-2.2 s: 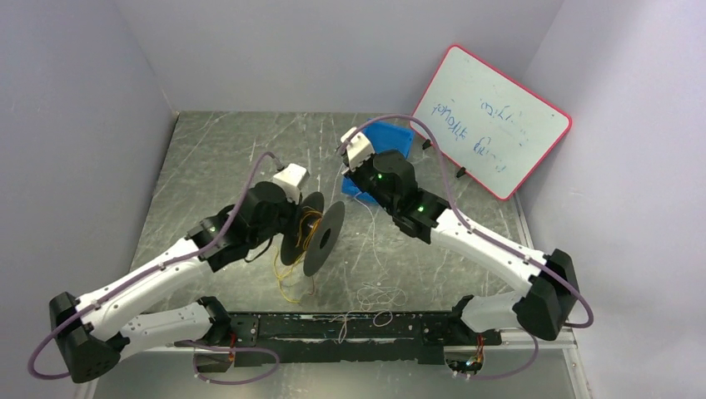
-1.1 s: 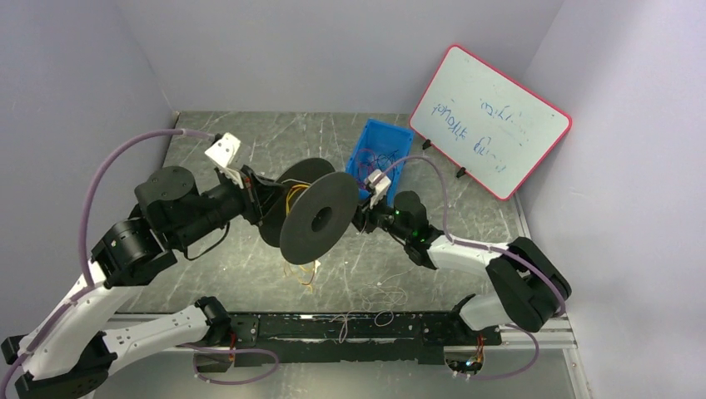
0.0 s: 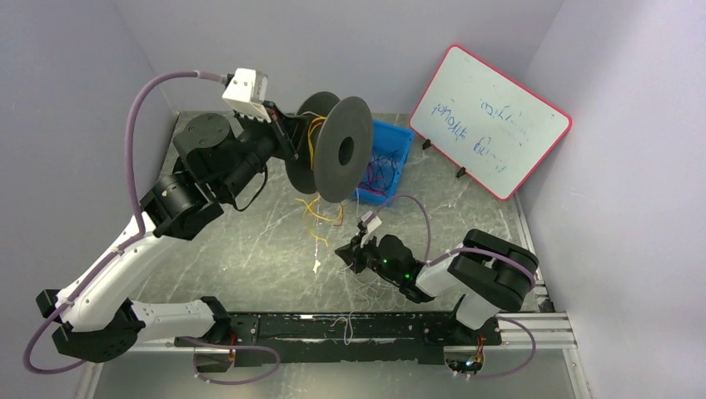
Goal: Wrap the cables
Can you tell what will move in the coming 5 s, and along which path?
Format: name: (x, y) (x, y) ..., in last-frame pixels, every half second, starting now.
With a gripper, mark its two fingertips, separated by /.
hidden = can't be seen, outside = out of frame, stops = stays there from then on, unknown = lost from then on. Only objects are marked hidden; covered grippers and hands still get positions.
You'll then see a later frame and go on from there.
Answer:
black cable spool: (330, 147) (334, 138) (335, 140) (335, 140) (333, 147) (323, 159) (317, 178) (312, 200) (308, 217) (301, 236) (302, 224)
thin white cable: (354, 259) (349, 254) (340, 258) (334, 262) (325, 264) (306, 270) (318, 261) (338, 249) (338, 236) (352, 221) (354, 227)
yellow cable: (317, 176) (321, 169) (321, 167) (321, 164) (323, 169) (319, 177) (315, 195) (311, 215) (308, 231) (301, 246) (299, 234)
robot's left gripper: (309, 117)/(309, 118) (314, 109)/(315, 109) (330, 112)/(330, 113) (320, 106)/(321, 106) (319, 115)/(320, 115) (308, 127)/(308, 127) (300, 155)/(301, 155) (299, 169)/(300, 169) (301, 184)/(302, 184) (298, 206)/(298, 207) (296, 197)/(296, 197)
robot's right gripper: (337, 251)/(337, 250) (332, 240)/(332, 240) (300, 257)/(300, 257) (291, 273)/(291, 273) (276, 281)/(276, 281) (279, 271)/(279, 271) (315, 209)/(315, 209) (340, 155)/(340, 155) (352, 126)/(355, 123) (371, 134)/(382, 126) (369, 171)/(369, 171)

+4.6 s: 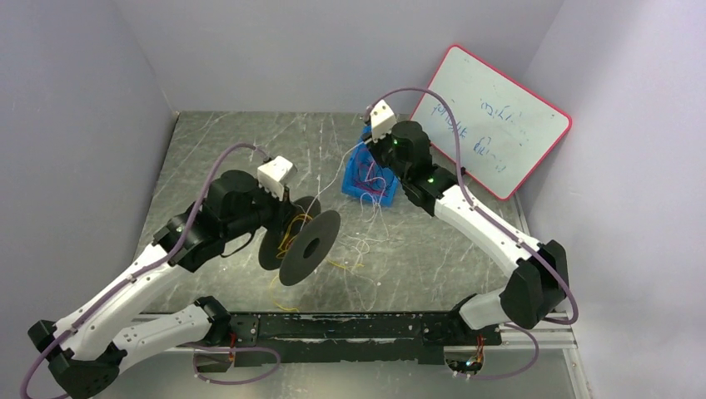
black cable spool: (299, 240) (303, 219) (307, 198) (322, 163) (326, 139) (328, 135) (321, 142) (320, 144) (314, 145) (315, 149) (320, 152)
thin white cable: (355, 218) (354, 230) (353, 242) (353, 242) (345, 240) (335, 241) (331, 245) (336, 245) (352, 246) (356, 246) (353, 241)
yellow cable: (299, 249) (299, 230) (299, 211) (313, 197) (319, 176) (322, 167) (313, 166) (317, 168) (311, 167) (310, 174) (313, 179)
robot's left gripper: (297, 208)/(298, 208) (293, 190)/(294, 190) (294, 163)/(294, 163) (302, 124)/(303, 124) (303, 104)/(304, 104) (307, 103)/(307, 103) (303, 115)/(304, 115) (303, 117)/(304, 117) (297, 113)/(297, 113) (298, 117)/(299, 117) (304, 119)/(304, 119)
robot's right gripper: (374, 142)/(384, 135) (366, 178)/(366, 178) (348, 209)/(348, 209) (334, 235)/(334, 235) (322, 254)/(322, 254) (315, 268)/(315, 268) (312, 262)/(312, 262) (318, 259)/(318, 259) (357, 259)/(357, 259) (372, 252)/(372, 252) (359, 253)/(359, 253)

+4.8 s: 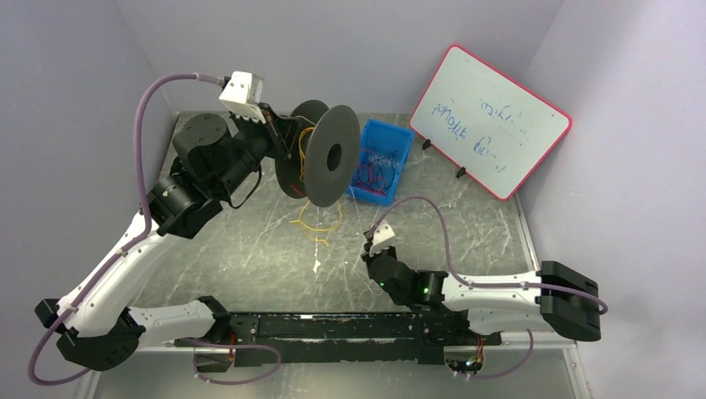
black cable spool: (318, 152) (326, 153) (335, 154) (342, 155) (343, 160) (342, 161) (339, 164) (333, 169) (326, 178) (317, 190) (312, 194)
thin white cable: (355, 240) (349, 243) (343, 245) (337, 247) (336, 249) (334, 249) (327, 248) (316, 241) (313, 230) (313, 217) (321, 201)
yellow cable: (311, 180) (317, 178) (322, 176) (327, 175) (327, 177) (326, 179) (324, 180) (321, 186) (317, 196) (313, 206) (308, 211)
robot's left gripper: (300, 119)/(301, 119) (309, 121)/(309, 121) (319, 119)/(319, 119) (327, 121)/(328, 121) (327, 126)/(328, 126) (326, 129)/(327, 129) (326, 131)/(327, 131) (316, 141)/(317, 141) (307, 156)/(308, 156) (301, 168)/(302, 168) (294, 168)/(295, 168)
robot's right gripper: (366, 247)/(366, 247) (342, 258)/(342, 258) (327, 272)/(327, 272) (312, 273)/(312, 273) (315, 269)/(315, 269) (324, 270)/(324, 270) (303, 269)/(303, 269) (280, 253)/(280, 253) (274, 223)/(274, 223) (300, 182)/(300, 182) (329, 156)/(329, 156)

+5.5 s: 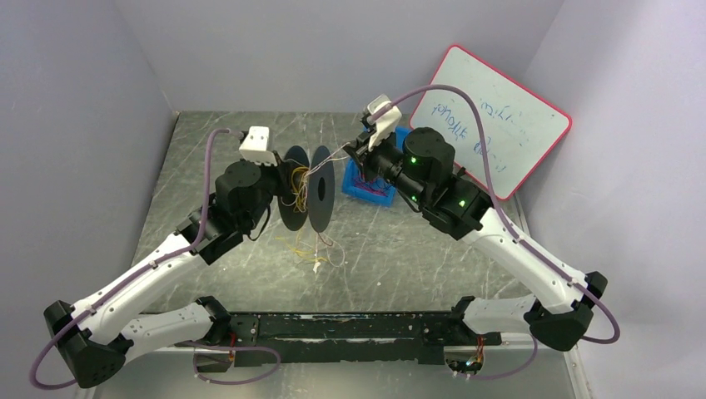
black cable spool: (307, 188) (300, 184) (278, 186) (278, 196) (279, 206) (287, 228) (289, 235) (297, 210) (311, 167) (317, 146) (324, 146)
thin white cable: (325, 194) (326, 188) (349, 163) (369, 164) (390, 165) (378, 157) (375, 168) (368, 187) (360, 190) (355, 196) (354, 198)
yellow cable: (302, 205) (297, 202) (278, 203) (280, 213) (282, 223) (287, 244) (286, 249) (295, 228) (307, 193) (311, 179) (314, 177)
robot's left gripper: (288, 161)/(288, 161) (280, 157)/(281, 157) (256, 160)/(256, 160) (246, 161)/(247, 161) (260, 166)/(260, 166) (288, 198)/(288, 198) (286, 204)/(287, 204) (285, 177)/(286, 178) (289, 137)/(290, 137) (290, 114)/(291, 114) (303, 111)/(303, 111)
robot's right gripper: (346, 142)/(346, 142) (350, 135)/(350, 135) (396, 97)/(401, 95) (447, 96)/(455, 95) (469, 100)/(469, 100) (445, 82)/(445, 82) (449, 118)/(449, 118) (410, 184)/(410, 184) (357, 236)/(357, 236) (339, 261)/(339, 261) (333, 256)/(333, 256)

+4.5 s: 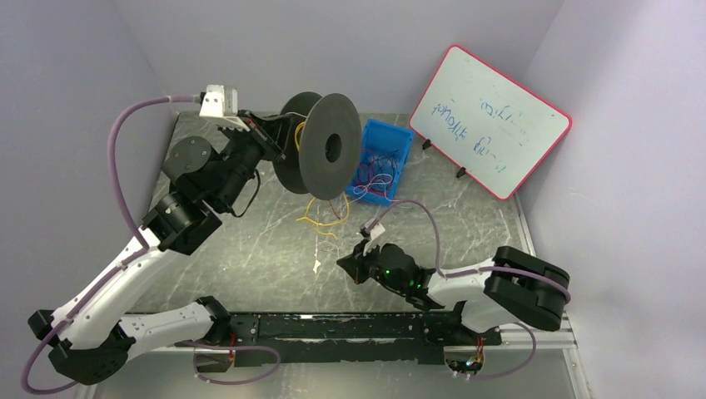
black cable spool: (317, 145) (324, 146) (331, 147) (336, 148) (335, 161) (329, 181) (328, 199) (324, 208) (307, 212) (276, 208) (242, 202)
thin white cable: (355, 196) (354, 198) (350, 201) (341, 207) (325, 215) (311, 209) (316, 198) (334, 184) (353, 169) (357, 160) (343, 165)
yellow cable: (311, 179) (314, 177) (318, 176) (320, 176) (317, 183) (316, 196) (321, 216) (317, 224) (302, 225) (276, 221) (244, 217)
robot's left gripper: (290, 114)/(291, 114) (303, 111)/(303, 111) (308, 114)/(308, 114) (314, 116)/(314, 116) (312, 136)/(313, 136) (304, 156)/(305, 156) (313, 177)/(314, 177) (309, 179)/(310, 179) (292, 187)/(293, 187) (264, 177)/(265, 177) (212, 174)/(212, 174)
robot's right gripper: (339, 261)/(339, 261) (333, 256)/(333, 256) (316, 265)/(316, 265) (299, 269)/(299, 269) (285, 263)/(285, 263) (287, 222)/(287, 222) (313, 154)/(313, 154) (357, 146)/(357, 146) (413, 118)/(416, 118) (455, 126)/(464, 127) (485, 146)/(497, 154)

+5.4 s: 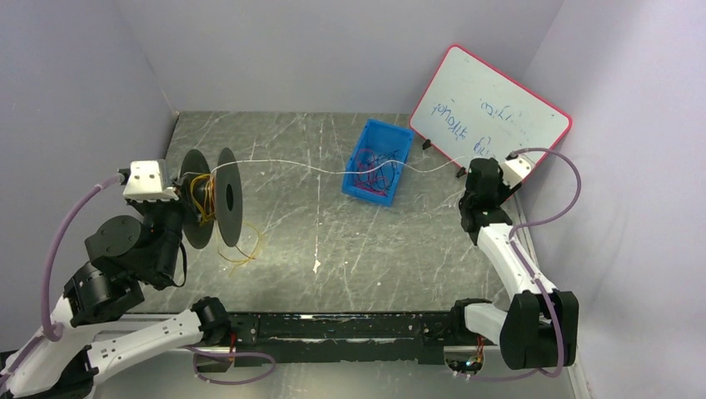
black cable spool: (211, 197) (228, 195) (244, 195) (250, 194) (257, 193) (266, 193) (278, 190) (295, 172) (297, 180) (295, 205) (295, 213)
thin white cable: (331, 169) (335, 201) (333, 226) (326, 231) (320, 236) (321, 239) (324, 247) (329, 269) (309, 251) (316, 231) (335, 213)
yellow cable: (215, 213) (232, 209) (246, 208) (255, 209) (258, 208) (265, 209) (275, 206) (296, 187) (302, 190) (300, 223) (296, 229)
robot's left gripper: (189, 174)/(190, 174) (212, 170)/(213, 170) (229, 168)/(229, 168) (236, 167)/(237, 167) (242, 164)/(243, 165) (252, 166)/(253, 166) (262, 160)/(263, 160) (280, 139)/(281, 139) (284, 145)/(285, 145) (282, 180)/(282, 180) (290, 198)/(291, 198)
robot's right gripper: (487, 177)/(500, 188) (439, 189)/(460, 199) (377, 223)/(399, 221) (354, 224)/(371, 214) (333, 239)/(346, 224) (322, 235)/(331, 223) (325, 249)/(325, 249) (311, 292)/(311, 292) (296, 284)/(296, 284) (322, 215)/(322, 215) (343, 146)/(343, 146)

